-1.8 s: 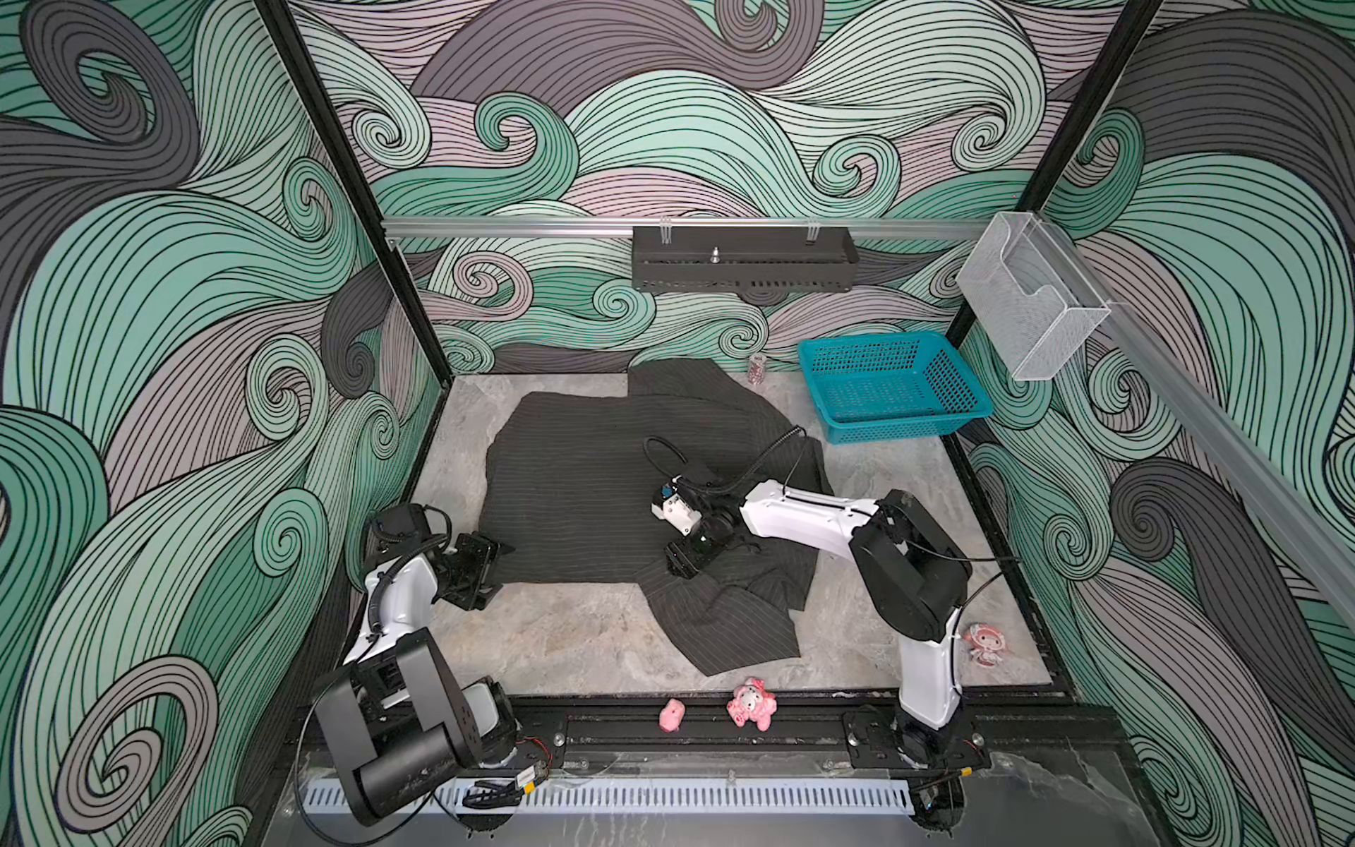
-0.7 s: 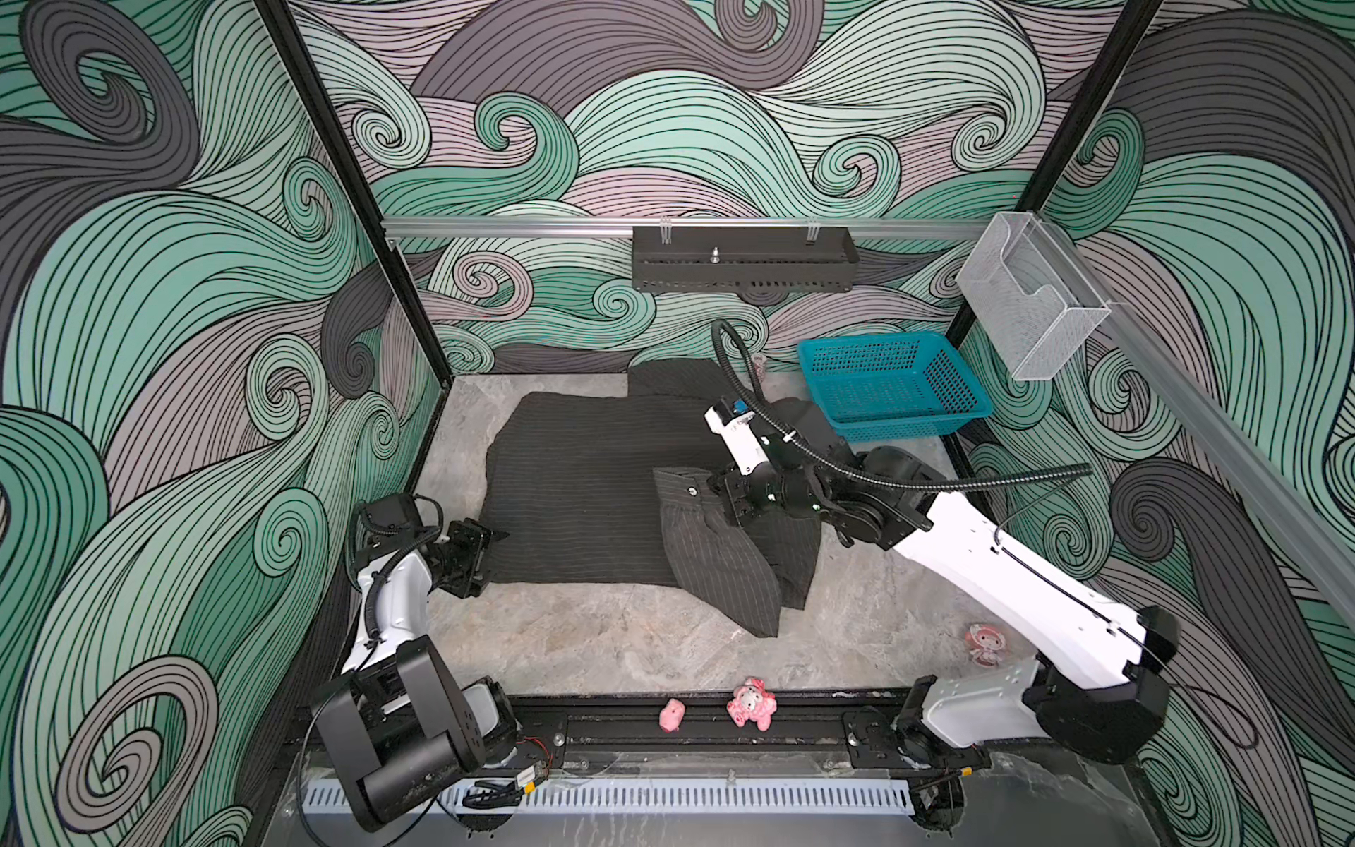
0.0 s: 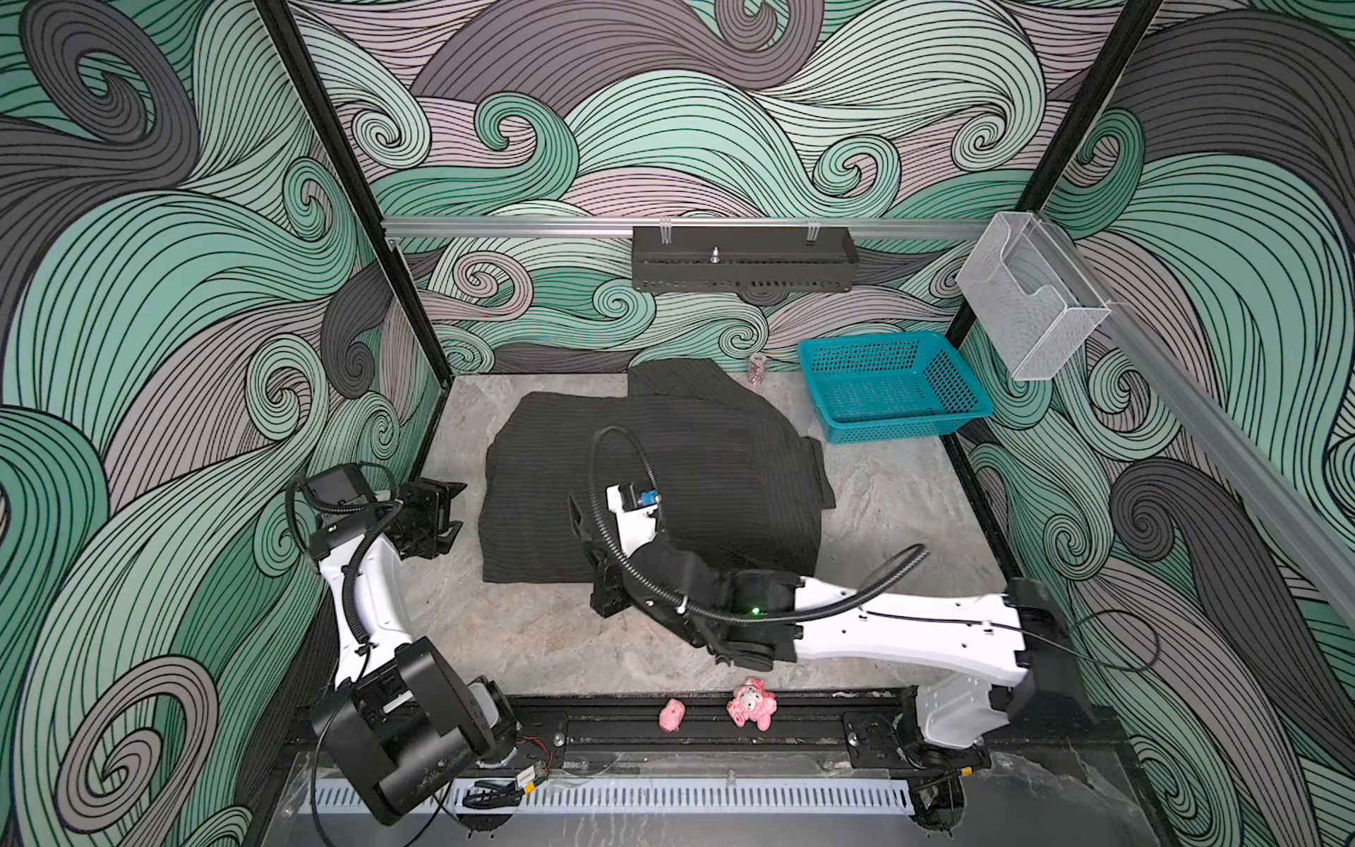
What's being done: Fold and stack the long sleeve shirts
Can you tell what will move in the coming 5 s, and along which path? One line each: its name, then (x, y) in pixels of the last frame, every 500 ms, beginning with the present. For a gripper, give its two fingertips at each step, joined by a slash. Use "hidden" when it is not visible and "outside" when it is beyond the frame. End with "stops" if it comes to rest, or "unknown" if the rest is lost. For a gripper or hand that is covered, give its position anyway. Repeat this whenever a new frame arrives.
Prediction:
robot's left gripper: (460, 521)/(463, 485) (453, 520)/(454, 484) (455, 523)/(455, 487) (477, 563)/(478, 527) (500, 585)/(504, 550) (496, 588)/(500, 563) (489, 569)/(489, 568) (490, 569)/(490, 568) (491, 568)/(491, 567) (485, 561)/(485, 560) (474, 528)/(474, 527)
robot's right gripper: (587, 544)/(588, 544) (568, 631)/(569, 630) (559, 653)/(592, 626) (734, 559)/(769, 559) (783, 570)/(816, 584) (782, 564)/(812, 581) (785, 562)/(814, 580) (775, 589)/(804, 609) (782, 587)/(783, 587) (800, 582)/(800, 583) (786, 532)/(787, 533)

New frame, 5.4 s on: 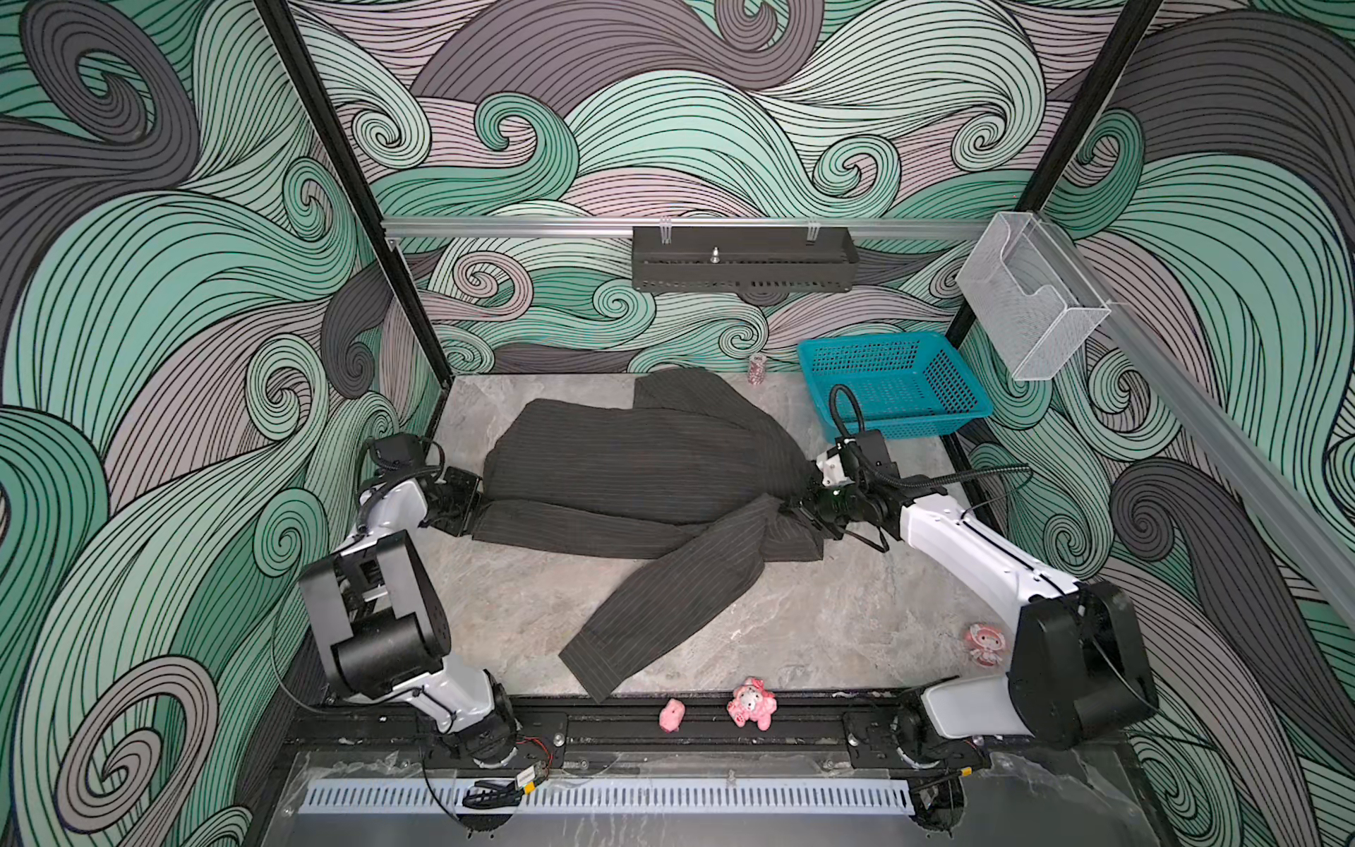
robot's left gripper: (492, 501)/(492, 500) (497, 507)/(497, 506) (487, 516)/(499, 489) (529, 499)/(535, 489) (531, 539)/(535, 531) (514, 548)/(533, 520) (570, 616)/(609, 598) (563, 664)/(596, 651) (581, 659)/(588, 656) (609, 506)/(610, 506) (647, 365)/(648, 365)
robot's right gripper: (781, 509)/(782, 510) (782, 509)/(783, 509) (778, 499)/(794, 514) (781, 505)/(789, 513) (783, 542)/(791, 548) (800, 564)/(811, 571) stops

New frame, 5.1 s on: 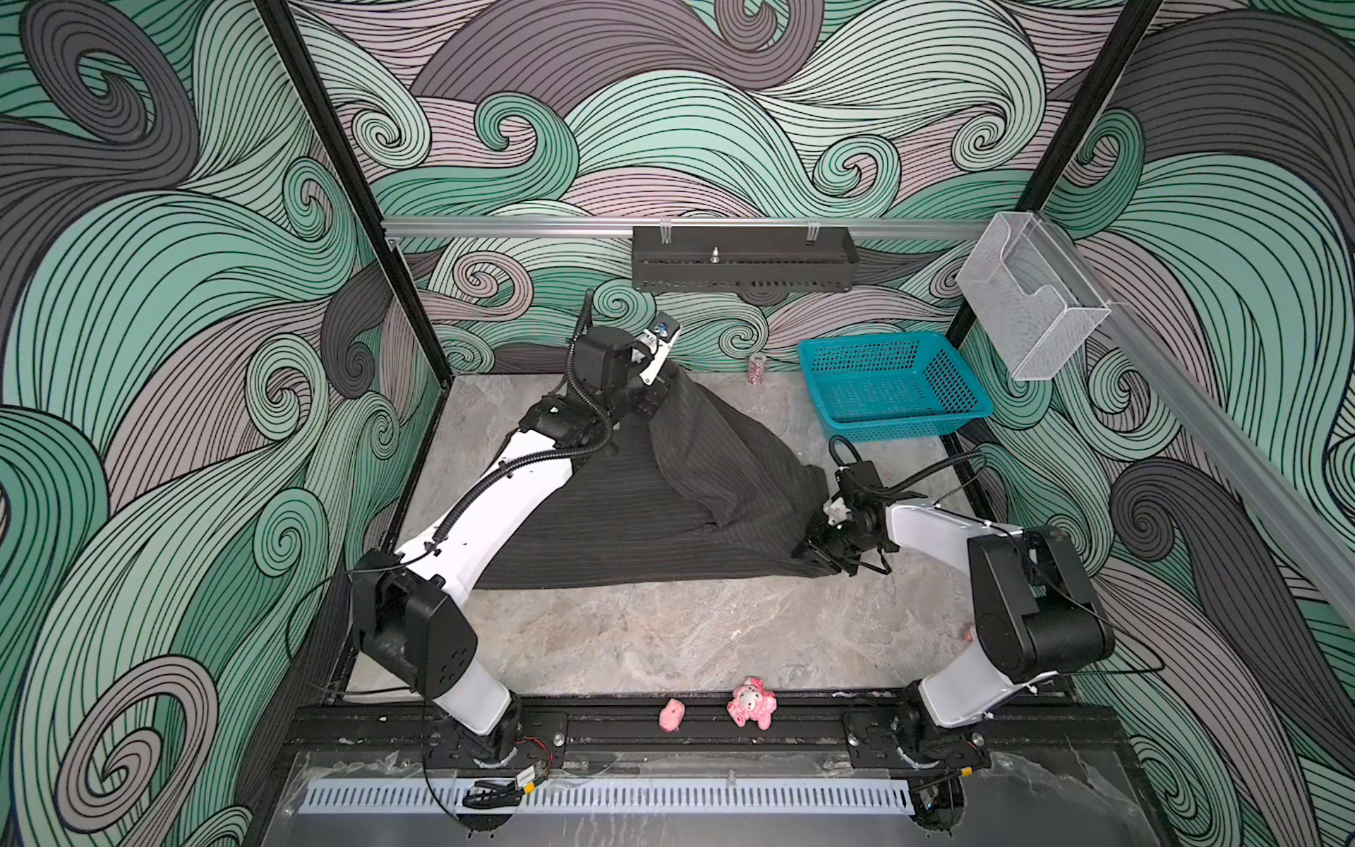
robot's left gripper: (656, 362)/(657, 363) (694, 342)/(695, 343) (653, 402)/(653, 404) (589, 440)/(590, 441) (581, 439)/(582, 440) (547, 438)/(548, 439) (542, 466)/(543, 467) (514, 469)/(559, 494) (489, 462)/(529, 462) (505, 563)/(540, 536) (528, 593)/(547, 564)
robot's right gripper: (794, 555)/(805, 563) (795, 554)/(804, 562) (799, 557)/(803, 560) (800, 557)/(802, 559) (777, 536)/(779, 537) (790, 519)/(791, 520) (792, 520)/(792, 521) (790, 531)/(797, 543) (797, 543)/(809, 557) (802, 532)/(819, 550) (803, 532)/(820, 550)

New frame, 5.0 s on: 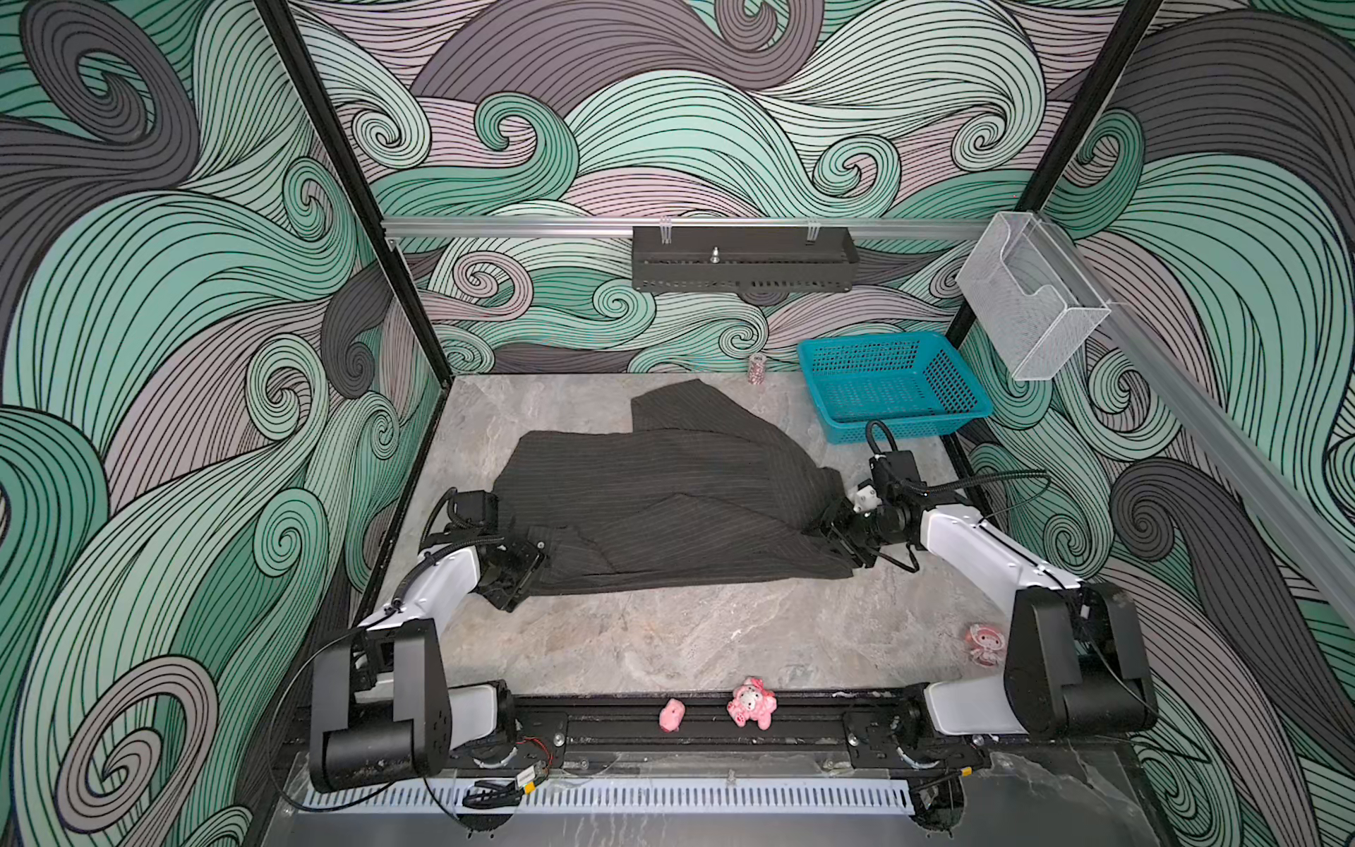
robot's left gripper: (528, 593)/(547, 564) (529, 583)/(549, 551) (520, 570)/(540, 539) (521, 581)/(544, 550) (530, 570)/(538, 559) (530, 515)/(531, 514) (521, 474)/(522, 473) (503, 541)/(504, 540) (486, 545)/(507, 523) (540, 557)/(552, 542) (539, 605)/(550, 588)
robot's right gripper: (803, 532)/(820, 550) (803, 531)/(820, 549) (803, 531)/(819, 549) (803, 531)/(819, 549) (802, 532)/(818, 549) (800, 555)/(807, 563) (798, 551)/(798, 551) (798, 551)/(799, 551) (800, 530)/(812, 542) (771, 541)/(776, 545) (780, 575)/(785, 579)

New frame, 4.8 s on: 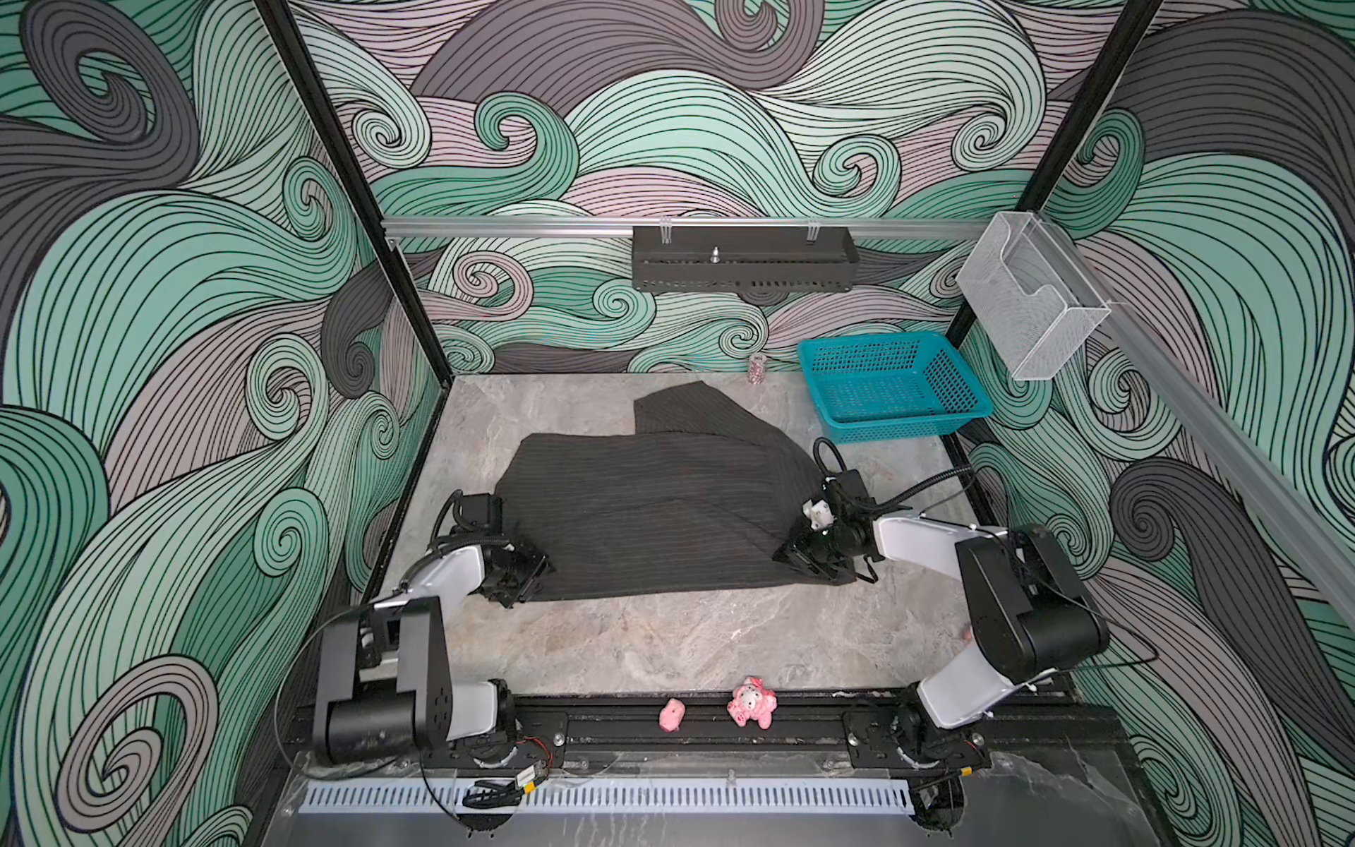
dark pinstriped long sleeve shirt: (663, 506) (673, 526) stops
robot's left gripper: (543, 588)/(554, 573) (515, 590)/(534, 562) (510, 446)/(536, 425) (520, 455)/(544, 444) (533, 464)/(540, 461) (527, 455)/(528, 455) (531, 457)/(532, 456) (535, 455)/(536, 455) (532, 454)/(533, 454) (522, 447)/(523, 446) (520, 456)/(521, 455)
robot's right gripper: (775, 560)/(779, 564) (799, 565)/(810, 572) (784, 435)/(802, 439) (771, 416)/(788, 420) (771, 417)/(788, 421) (763, 425)/(784, 429) (741, 416)/(764, 414) (738, 427)/(743, 427) (751, 414)/(752, 414) (765, 417)/(766, 417) (778, 410)/(778, 409)

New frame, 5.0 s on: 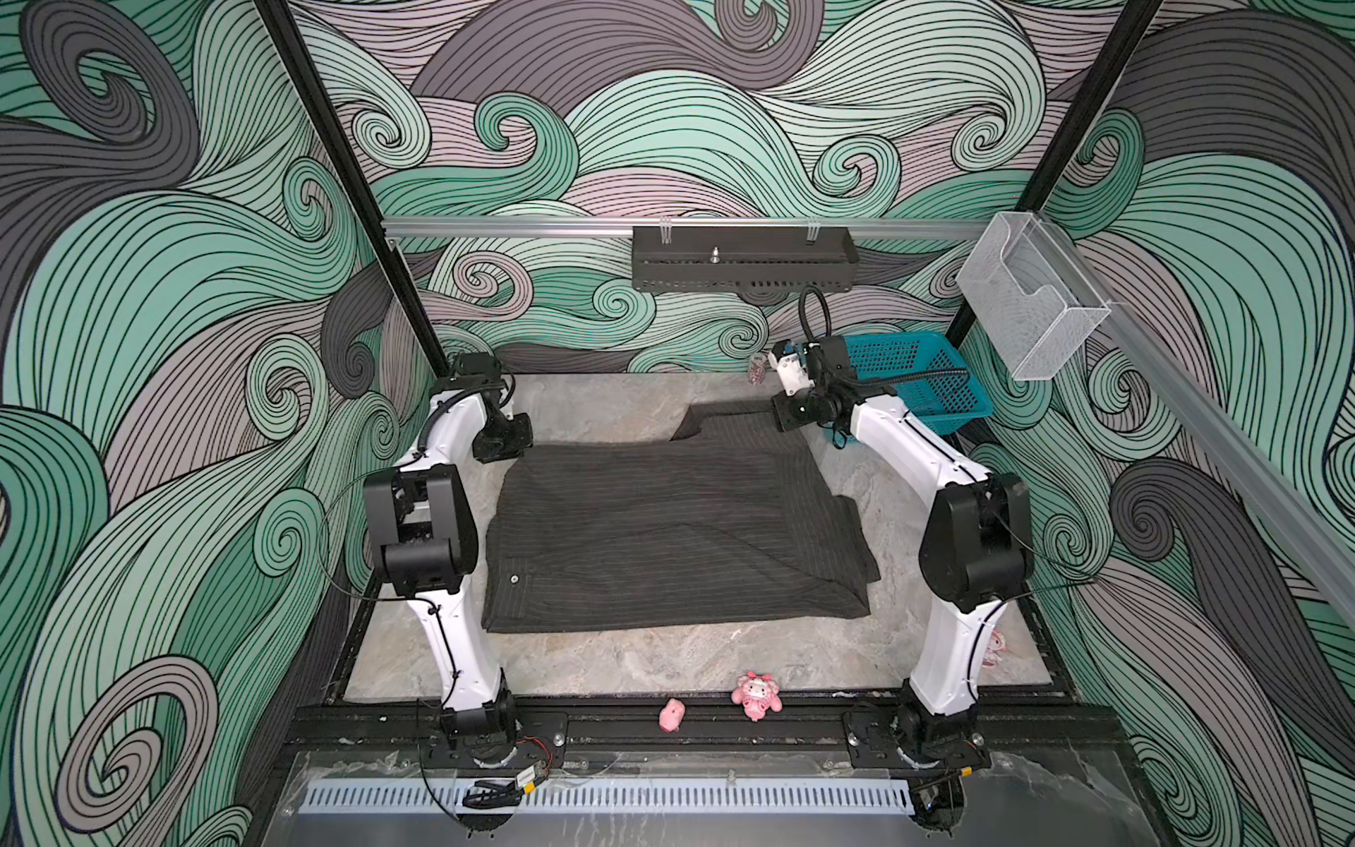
dark pinstriped long sleeve shirt: (675, 527) (684, 545) (690, 555) (690, 555) (690, 555) (690, 555) (690, 555) (690, 555) (690, 554) (688, 557) (684, 563)
robot's left gripper: (520, 454)/(521, 454) (519, 489)/(520, 489) (512, 519)/(513, 519) (499, 525)/(519, 523) (511, 501)/(527, 498) (554, 559)/(569, 550) (565, 490)/(589, 478) (658, 465)/(677, 457) (695, 465)/(696, 464) (723, 409)/(724, 409) (715, 534)/(716, 535)
robot's right gripper: (776, 408)/(777, 408) (784, 476)/(785, 476) (809, 508)/(810, 508) (801, 528)/(806, 525) (795, 522)/(815, 510) (769, 538)/(783, 537) (768, 508)/(792, 507) (780, 495)/(804, 497) (791, 497)/(815, 499) (797, 495)/(820, 495) (807, 479)/(831, 479)

